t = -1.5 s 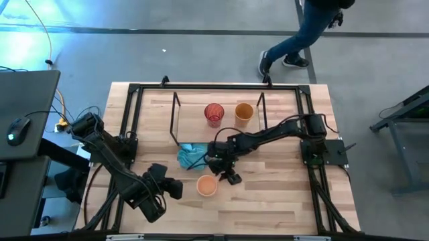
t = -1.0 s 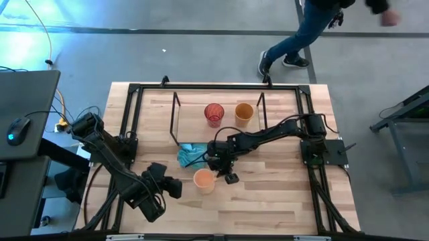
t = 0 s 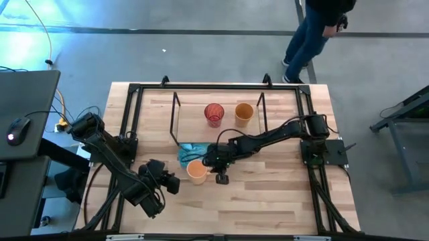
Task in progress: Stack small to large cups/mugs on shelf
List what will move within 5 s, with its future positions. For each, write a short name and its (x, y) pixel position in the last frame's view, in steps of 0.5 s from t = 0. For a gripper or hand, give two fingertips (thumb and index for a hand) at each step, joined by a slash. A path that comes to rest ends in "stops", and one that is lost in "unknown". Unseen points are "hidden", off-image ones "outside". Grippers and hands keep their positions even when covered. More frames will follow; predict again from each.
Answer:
bystander's hand: (333, 35)/(328, 37) (335, 38)/(330, 40) (337, 40)/(331, 42) (339, 42)/(333, 45) (338, 41)/(333, 43) (338, 38)/(332, 40) (337, 34)/(332, 36) (337, 30)/(332, 33) (337, 29)/(332, 31) (338, 27)/(332, 29) (334, 26)/(329, 29)
robot's left gripper: (169, 171)/(174, 174) (173, 175)/(178, 177) (177, 177)/(182, 179) (177, 177)/(183, 179) (175, 176)/(180, 178) (183, 186)/(188, 188) (197, 185)/(200, 188) (213, 187)/(215, 194) (216, 184)/(215, 191) (216, 184)/(213, 192) (214, 186)/(211, 193)
robot's right gripper: (209, 171)/(209, 170) (211, 175)/(211, 172) (211, 183)/(210, 178) (213, 189)/(211, 182) (210, 196)/(207, 189) (200, 203)/(195, 196) (208, 202)/(200, 196) (215, 194)/(205, 187) (214, 192)/(204, 184) (211, 189)/(202, 181) (209, 188)/(200, 180)

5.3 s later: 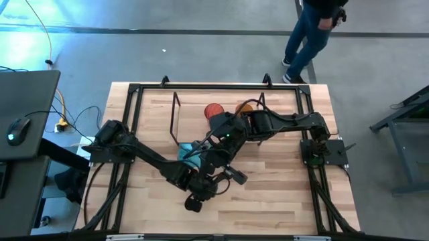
bystander's hand: (329, 27)/(324, 29) (330, 28)/(324, 30) (330, 32)/(325, 34) (351, 44)/(345, 46) outside outside outside outside outside outside outside
robot's left gripper: (213, 187)/(210, 194) (206, 194)/(204, 201) (199, 195)/(197, 203) (207, 186)/(207, 194) (196, 179)/(198, 187) (185, 175)/(190, 181) (187, 178)/(191, 183) (188, 184)/(192, 189) (188, 190)/(192, 195) (190, 191)/(195, 196) (191, 188)/(196, 192)
robot's right gripper: (210, 189)/(200, 181) (208, 188)/(199, 180) (208, 188)/(199, 180) (210, 190)/(200, 182) (235, 161)/(225, 151) (284, 104)/(279, 91) (314, 90)/(313, 77) (316, 96)/(316, 83) (313, 102)/(313, 89) stops

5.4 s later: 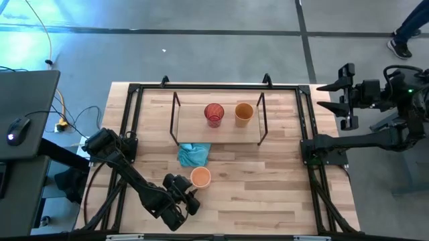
peach mug: (200, 179) (203, 175) (206, 172) (207, 167) (204, 156) (201, 146) (198, 136) (197, 129) (196, 121) (196, 112) (190, 108)
robot's left gripper: (193, 185)/(197, 190) (193, 186)/(197, 190) (195, 185)/(196, 187) (203, 175)/(204, 176) (199, 157)/(200, 158) (195, 149)/(197, 150) (194, 146)/(196, 147) (194, 140)/(196, 140) (192, 125)/(194, 125) (193, 122)/(195, 122) (188, 118)/(190, 118)
robot's right gripper: (315, 102)/(315, 90) (315, 103)/(315, 90) (315, 103)/(315, 90) (315, 103)/(315, 91) (314, 106)/(313, 94) (314, 111)/(312, 99) (314, 113)/(312, 101) (315, 115)/(312, 103) stops

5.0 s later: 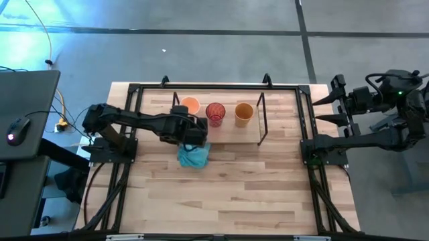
peach mug: (190, 108) (192, 110) (193, 113) (193, 114) (194, 116) stops
robot's left gripper: (188, 118)/(190, 118) (191, 119)/(193, 119) (192, 122)/(194, 122) (192, 123)/(194, 123) (194, 125)/(196, 125) (197, 128)/(198, 127) (196, 128)/(198, 128) (194, 126)/(195, 126) stops

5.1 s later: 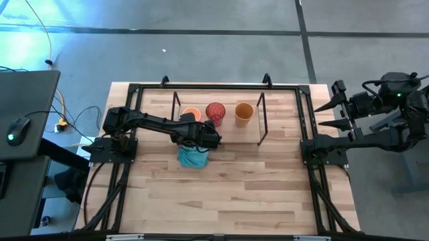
robot's left gripper: (192, 126)/(196, 125) (194, 126)/(197, 126) (192, 129)/(197, 128) (191, 130)/(196, 130) (189, 126)/(194, 126) (193, 130)/(198, 133) (178, 151)/(182, 158) (163, 155)/(167, 162) (162, 154)/(166, 161) (160, 163)/(162, 168) (157, 157)/(158, 161)
robot's right gripper: (317, 124)/(313, 113) (317, 124)/(313, 113) (317, 124)/(313, 113) (317, 124)/(313, 113) (317, 124)/(313, 113) (321, 128)/(315, 117) (328, 125)/(321, 114) (294, 137)/(287, 127) (302, 133)/(294, 123) (302, 133)/(295, 122) (300, 129)/(293, 119)

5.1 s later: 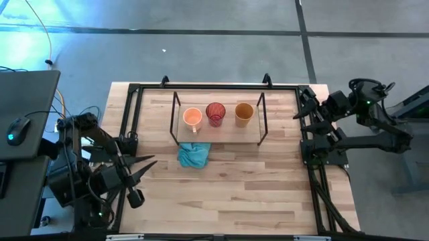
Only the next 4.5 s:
robot's left gripper: (156, 156)/(158, 160) (149, 146)/(151, 150) (148, 154)/(149, 159) (133, 216)/(131, 221) outside outside outside outside outside outside
robot's right gripper: (300, 129)/(293, 119) (298, 126)/(292, 116) (298, 126)/(292, 115) (298, 126)/(292, 115) (299, 126)/(292, 116) (298, 125)/(292, 115) (298, 124)/(292, 114) (297, 122)/(291, 112) (290, 124)/(284, 115) (289, 124)/(283, 114)

